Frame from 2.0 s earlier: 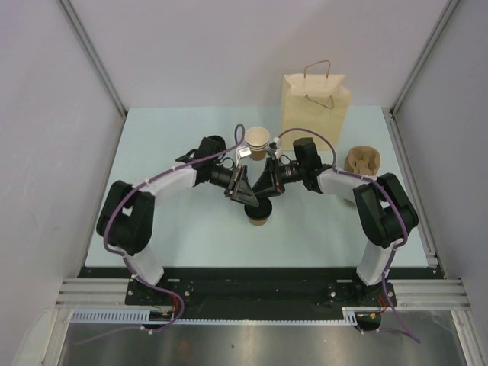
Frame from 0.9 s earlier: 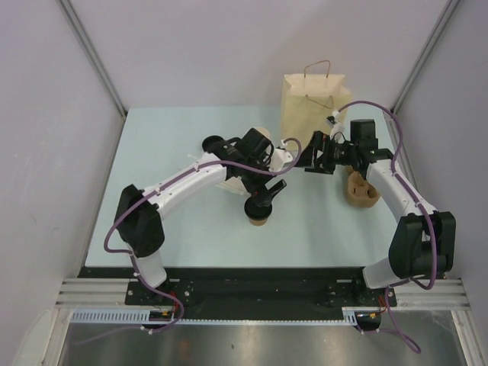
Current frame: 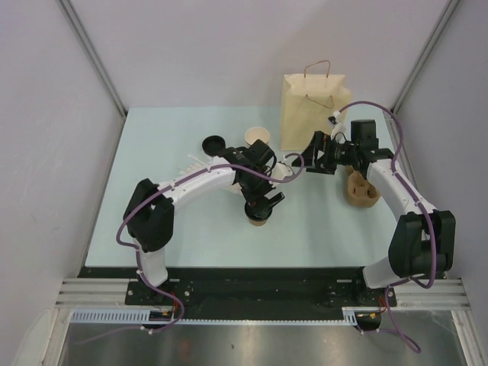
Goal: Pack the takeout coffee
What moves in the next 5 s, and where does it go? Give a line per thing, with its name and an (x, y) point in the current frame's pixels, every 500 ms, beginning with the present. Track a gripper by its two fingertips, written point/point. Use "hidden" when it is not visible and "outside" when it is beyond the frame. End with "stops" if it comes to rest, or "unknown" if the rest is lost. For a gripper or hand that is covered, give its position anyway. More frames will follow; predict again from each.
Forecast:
coffee cup with black lid: (258, 210) (241, 201) (195, 191) (175, 194) stops
paper bag with handles: (313, 111) (313, 111) (313, 111) (313, 111) (313, 111) (313, 111) (313, 111) (313, 111) (313, 111) (303, 122) (293, 155)
robot's left gripper: (254, 197)/(265, 216) (248, 196)/(257, 211) (183, 174)/(198, 183) (167, 184)/(182, 192) (166, 184)/(185, 193) (166, 172)/(186, 180) (159, 157)/(181, 165) (164, 156)/(184, 165) (165, 156)/(186, 164) (165, 150)/(186, 159) (166, 149)/(187, 157)
robot's right gripper: (292, 164)/(306, 169) (295, 161)/(307, 166) (308, 110)/(325, 103) (320, 90)/(341, 78) (318, 99)/(337, 82) (318, 100)/(338, 83) (330, 94)/(352, 78) (302, 114)/(316, 92) (303, 121)/(308, 110) (307, 113)/(307, 113) (301, 132)/(301, 132)

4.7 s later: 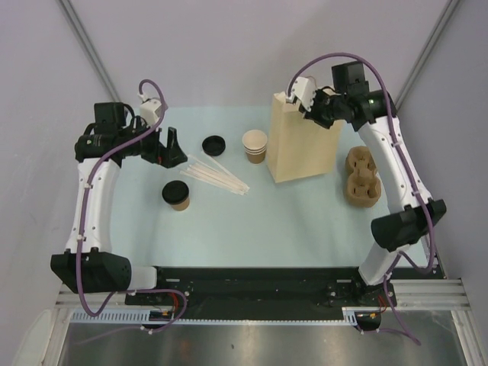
paper bag with handles: (303, 135) (286, 171) (268, 207) (269, 219) (277, 220) (281, 221) stops
robot's left gripper: (166, 149)/(186, 158) (166, 148)/(186, 156) (165, 146)/(186, 155) (167, 146)/(188, 155) (177, 147)/(196, 158) (179, 143)/(198, 155) (179, 140)/(199, 151) (180, 142)/(200, 152) stops
robot's right gripper: (308, 117)/(308, 117) (294, 146)/(294, 146) (282, 185)/(283, 182) (294, 221)/(291, 186) (301, 214)/(303, 175) (357, 128)/(375, 122) (383, 173)/(390, 174) (373, 172)/(379, 173) (373, 174)/(377, 174) (373, 173)/(373, 173) (376, 162)/(376, 162)

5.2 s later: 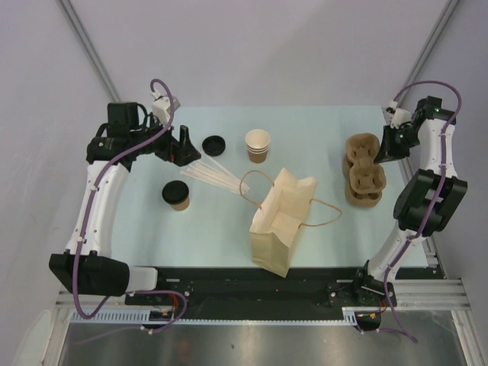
single pulp cup carrier: (365, 164) (363, 173) (363, 175) (363, 175) (363, 175) (363, 175) (363, 175) (363, 175) (363, 175) (364, 174) (367, 173)
robot's left gripper: (181, 145)/(201, 155) (182, 146)/(201, 156) (183, 146)/(202, 156) (184, 146)/(203, 156) (184, 146)/(203, 156) (184, 146)/(203, 156) (184, 146)/(203, 156) (189, 142)/(208, 153) stops
robot's right gripper: (376, 162)/(376, 162) (370, 170)/(380, 171) (354, 192)/(361, 187) (357, 199)/(362, 193) (358, 200)/(363, 195) (360, 199)/(363, 196) (362, 197)/(362, 197) (361, 198)/(365, 193) (360, 199)/(364, 193) (361, 199)/(363, 196) (362, 195)/(362, 194)

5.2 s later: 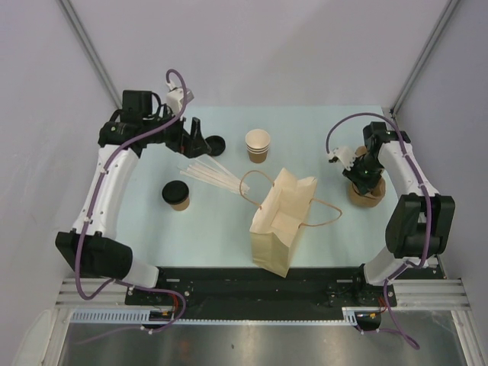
single pulp cup carrier: (368, 172) (370, 165) (374, 158) (370, 164) (365, 174) (365, 173) (335, 182) (331, 187) (332, 188) (332, 188) (330, 190)
robot's left gripper: (192, 139)/(211, 149) (206, 126)/(224, 139) (207, 124)/(225, 136) (208, 127)/(226, 138) (208, 126)/(226, 138) (208, 125)/(226, 137) (210, 122)/(228, 134) (210, 123)/(228, 134) (210, 128)/(227, 140) (210, 133)/(227, 145) (209, 133)/(226, 145)
robot's right gripper: (362, 194)/(362, 193) (365, 182)/(365, 181) (370, 172)/(370, 172) (365, 191)/(365, 191) (370, 174)/(370, 174) (377, 157)/(377, 157) (380, 130)/(381, 129) (356, 172)/(374, 161) (340, 152)/(349, 141) (327, 172)/(333, 159) (334, 171)/(334, 171)

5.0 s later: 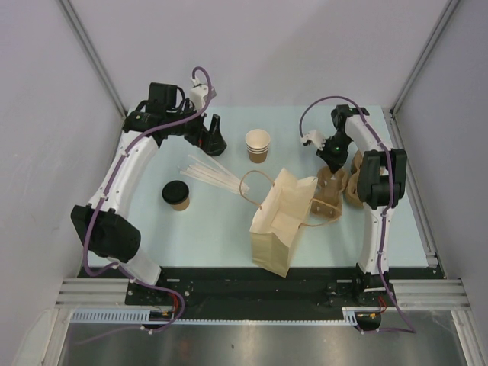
paper bag with handles: (283, 221) (283, 221) (283, 221) (283, 222) (283, 223) (290, 227) (291, 228) (287, 228) (285, 229) (283, 230) (278, 227)
single pulp cup carrier: (329, 192) (366, 128) (338, 108) (296, 158) (290, 193) (295, 216) (296, 221) (290, 221) (286, 228) (283, 231) (278, 228)
robot's left gripper: (209, 133)/(226, 145) (208, 133)/(225, 146) (205, 134)/(223, 147) (201, 138)/(220, 151) (201, 138)/(220, 151) (211, 138)/(230, 152) (211, 141)/(230, 154) (211, 142)/(229, 155) (210, 142)/(229, 156) (221, 151)/(236, 164) (221, 151)/(236, 164)
robot's right gripper: (333, 172)/(333, 172) (369, 122)/(369, 122) (374, 70)/(374, 70) (317, 133)/(317, 133) (300, 164)/(300, 164) (303, 181)/(303, 181) (299, 197)/(299, 197) (294, 195)/(294, 195) (289, 201)/(289, 201) (285, 206)/(285, 206) (284, 210)/(285, 197)

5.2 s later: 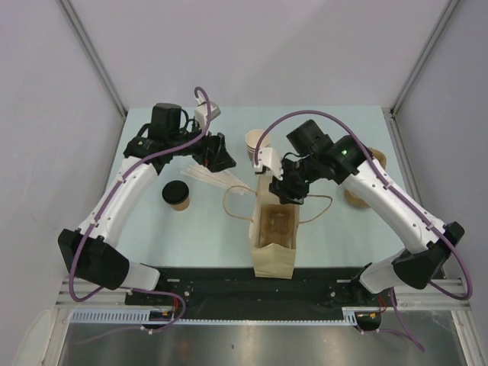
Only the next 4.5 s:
paper bag with handles: (276, 226) (276, 226) (276, 229) (275, 232) (274, 221) (276, 212) (276, 210) stops
single pulp cup carrier: (277, 227) (277, 227) (275, 232) (272, 237) (274, 226) (276, 217) stops
robot's left gripper: (220, 150)/(236, 163) (212, 145)/(229, 157) (200, 150)/(216, 163) (186, 157)/(203, 173) (162, 178)/(185, 188) (161, 185)/(183, 192) (163, 187)/(185, 193) stops
robot's right gripper: (281, 202)/(282, 188) (280, 183)/(285, 153) (276, 178)/(276, 178) (271, 188)/(271, 188) (282, 167)/(282, 167) (282, 166)/(282, 166) stops

